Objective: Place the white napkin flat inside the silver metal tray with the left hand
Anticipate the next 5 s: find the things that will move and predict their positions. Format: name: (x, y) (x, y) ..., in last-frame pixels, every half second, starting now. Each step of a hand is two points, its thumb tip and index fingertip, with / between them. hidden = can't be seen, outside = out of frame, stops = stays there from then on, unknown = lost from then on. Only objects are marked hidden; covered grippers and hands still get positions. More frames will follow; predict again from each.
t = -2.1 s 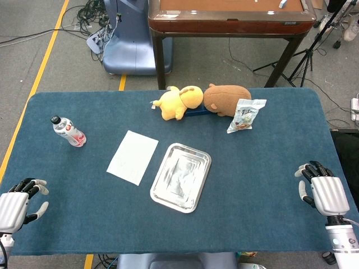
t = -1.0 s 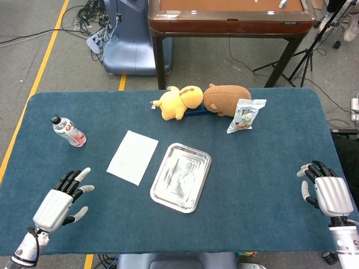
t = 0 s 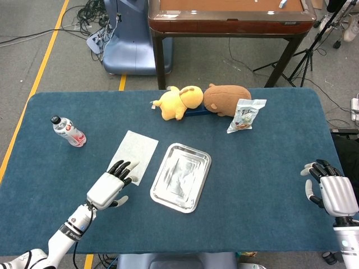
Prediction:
left robot hand: (127, 197)/(137, 180) (135, 191)/(148, 170) (137, 190)/(154, 167) (134, 188)/(144, 171) (131, 188)/(140, 171) (132, 187)/(139, 173) (133, 186)/(138, 175) (132, 186)/(137, 175) (132, 186)/(137, 176) (133, 186)/(138, 176) (135, 186)/(139, 176)

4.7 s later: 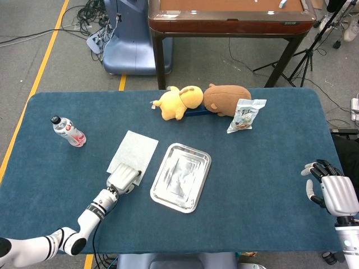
white napkin: (133, 157) (133, 157) (133, 156) (133, 155) (133, 154) (134, 154) (134, 154) (134, 154) (135, 155) (138, 160) (143, 166)
left robot hand: (134, 186)/(138, 177) (136, 185)/(139, 176) (137, 184)/(139, 176) (137, 182)/(139, 176) (137, 181)/(139, 176) (138, 180)/(139, 177) (138, 179)/(140, 177) (139, 179)/(140, 177) (141, 179)/(142, 177) (144, 182)/(145, 179) (149, 188)/(150, 186)
right robot hand: (310, 180)/(302, 174) (310, 180)/(302, 174) (310, 180)/(302, 174) (310, 180)/(302, 174) (310, 180)/(302, 174) (310, 180)/(302, 174) (311, 179)/(303, 173) (311, 179)/(303, 173) (312, 179)/(304, 173) (314, 179)/(306, 173) (319, 178)/(311, 171)

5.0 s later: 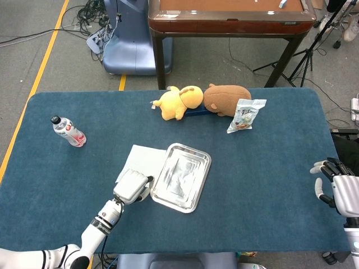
white napkin: (143, 166) (150, 174) (158, 178) (171, 184) (171, 184) (173, 181) (175, 180) (178, 179) (180, 179) (183, 181) (184, 180)
left robot hand: (149, 188)/(150, 186) (154, 196)/(155, 193) (163, 203)/(165, 200) (169, 207)/(171, 204) (171, 207)/(172, 205) (173, 204)/(175, 201) (178, 204)/(179, 201) (181, 204)/(183, 201) (185, 205)/(187, 202) (187, 206)/(189, 202) (188, 204)/(190, 201)
right robot hand: (319, 178)/(311, 171) (322, 178)/(313, 171) (326, 178)/(317, 170) (328, 179)/(319, 171) (332, 179)/(324, 172) (338, 180)/(330, 172) stops

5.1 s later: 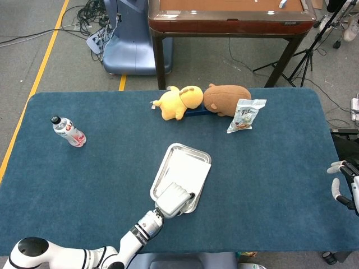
left robot hand: (188, 204)/(191, 201) (188, 202)/(196, 194) (184, 201)/(192, 192) (176, 200)/(186, 188) (173, 195)/(186, 181) (175, 191)/(189, 176) (177, 188)/(190, 172) (175, 187)/(187, 171) (172, 187)/(183, 170) (171, 187)/(182, 170) (169, 186)/(180, 169)

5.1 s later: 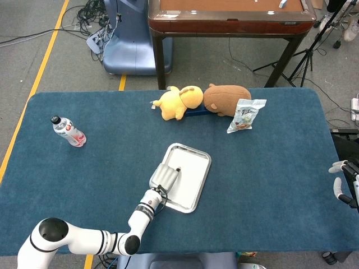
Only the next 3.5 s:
left robot hand: (169, 186)/(179, 169) (168, 186)/(178, 169) (169, 187)/(181, 169) (161, 187)/(175, 167) (131, 184)/(144, 163) (89, 185)/(98, 169) (66, 203)/(74, 189) (56, 212)/(66, 198)
right robot hand: (338, 178)/(329, 171) (338, 178)/(330, 171) (339, 178)/(330, 171) (334, 178)/(326, 171) (326, 179)/(319, 172) (320, 180)/(313, 174) (314, 182)/(308, 176) (310, 184)/(303, 178)

